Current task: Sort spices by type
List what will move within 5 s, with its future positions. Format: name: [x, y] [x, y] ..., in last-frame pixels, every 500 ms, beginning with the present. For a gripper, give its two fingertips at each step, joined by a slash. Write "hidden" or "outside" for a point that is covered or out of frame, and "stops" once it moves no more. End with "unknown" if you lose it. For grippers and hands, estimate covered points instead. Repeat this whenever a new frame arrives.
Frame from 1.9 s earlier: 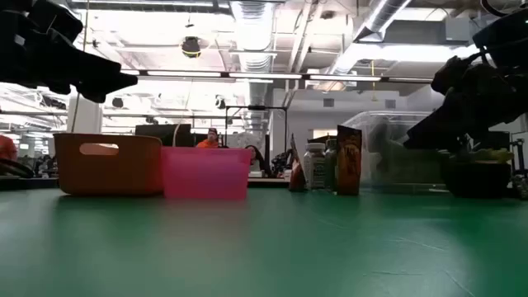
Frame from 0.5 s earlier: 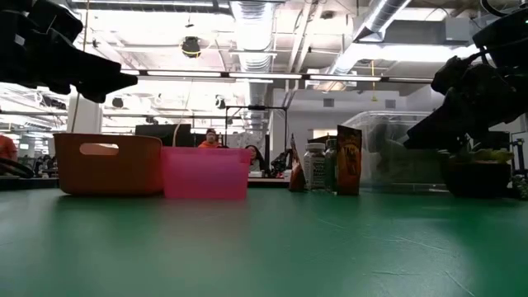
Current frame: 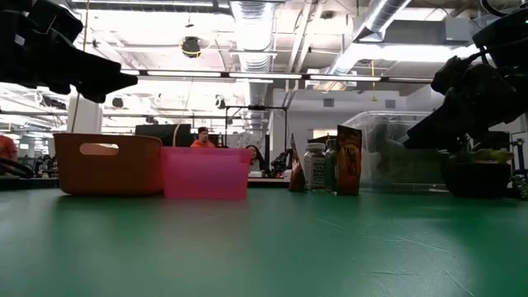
orange taco seasoning pouch: [349, 160] [349, 160] [349, 160] [349, 160] [349, 160] [349, 160] [343, 154] [312, 128] [270, 105] [251, 114] [233, 124]
robot's left gripper: [133, 89]/[119, 81] [132, 93]/[121, 74] [140, 75]/[134, 60] [154, 77]/[154, 67] [165, 71]/[167, 63] [157, 77]/[158, 69] [151, 77]/[151, 68] [154, 68]/[157, 60] [169, 69]/[172, 60] [191, 53]/[196, 48] [175, 57]/[180, 55]
robot's right gripper: [405, 136]/[402, 146] [405, 136]/[402, 146] [399, 125]/[398, 140] [403, 112]/[397, 126] [368, 91]/[358, 90] [347, 125]/[333, 118] [345, 148]/[340, 146] [306, 98]/[306, 98] [256, 93]/[256, 93] [234, 76]/[234, 76] [223, 105]/[223, 105]

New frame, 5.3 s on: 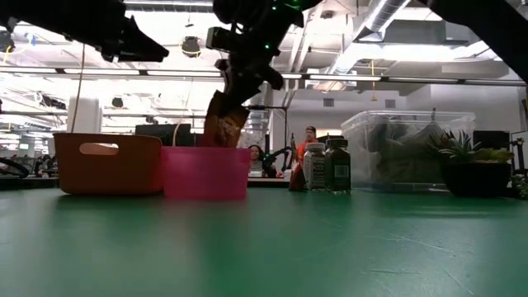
orange taco seasoning pouch: [222, 130] [219, 153] stops
robot's left gripper: [163, 57]/[168, 53] [160, 68]/[165, 63] stops
robot's right gripper: [221, 116]/[221, 116] [217, 133]/[216, 132] [220, 147]/[208, 139] [234, 124]/[221, 113] [283, 124]/[292, 122] [286, 134]/[297, 134] [288, 144]/[297, 144] [290, 138]/[296, 138] [305, 130]/[294, 128] [304, 131]/[291, 129] [296, 145]/[286, 142]

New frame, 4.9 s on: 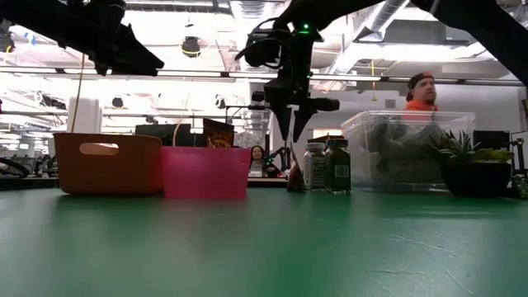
clear packet of red spice: [295, 167] [297, 165] [267, 133] [242, 122] [226, 138] [216, 149] stops
robot's right gripper: [295, 142]/[285, 140] [292, 145]/[292, 145] [260, 106]/[260, 106] [238, 87]/[238, 87] [226, 107]/[225, 107] [218, 133]/[213, 130] [222, 121]/[204, 110] [263, 83]/[251, 80] [299, 108]/[301, 108] [309, 128]/[313, 131] [309, 135]/[314, 137]

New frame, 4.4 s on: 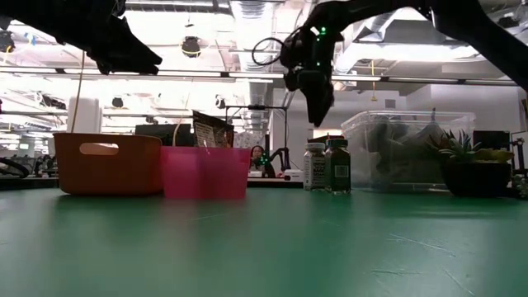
white spice jar: [315, 167] [315, 167] [315, 167] [315, 167] [312, 164] [286, 151] [260, 137] [235, 120] [224, 126] [226, 143] [227, 155]
robot's right gripper: [309, 124]/[314, 129] [307, 131]/[312, 134] [312, 141]/[313, 143] [313, 146]/[309, 146] [316, 155]/[312, 154] [306, 152]/[302, 151] [266, 115]/[262, 111] [237, 96]/[236, 91] [223, 111]/[223, 107] [230, 123]/[230, 123] [224, 140]/[226, 138]

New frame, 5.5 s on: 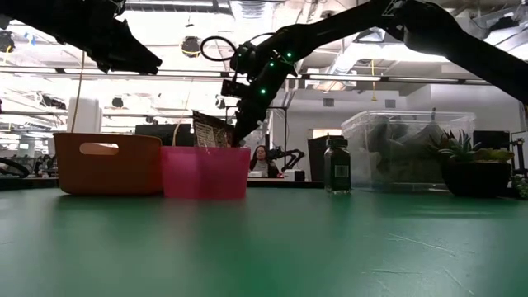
robot's right gripper: [229, 144]/[229, 142] [230, 144]/[231, 143] [231, 145]/[231, 143] [229, 135]/[230, 132] [285, 130]/[287, 135] [303, 119]/[305, 122] [286, 98]/[290, 102] [303, 46]/[309, 52] [314, 36]/[318, 42] [318, 18]/[322, 26] outside

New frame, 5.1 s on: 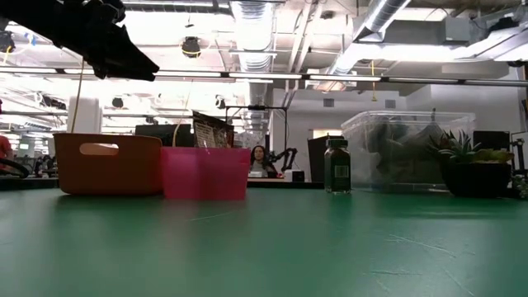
robot's left gripper: [155, 76]/[159, 70] [155, 77]/[159, 70] [155, 77]/[159, 70] [155, 77]/[159, 69] [153, 80]/[158, 72] [156, 75]/[161, 64] [155, 83]/[160, 70] [159, 65]/[162, 48] [167, 53]/[169, 35] stops
robot's right gripper: outside outside [420, 4]/[422, 23] [425, 55]/[428, 68] [493, 59]/[471, 79] outside outside outside outside outside outside

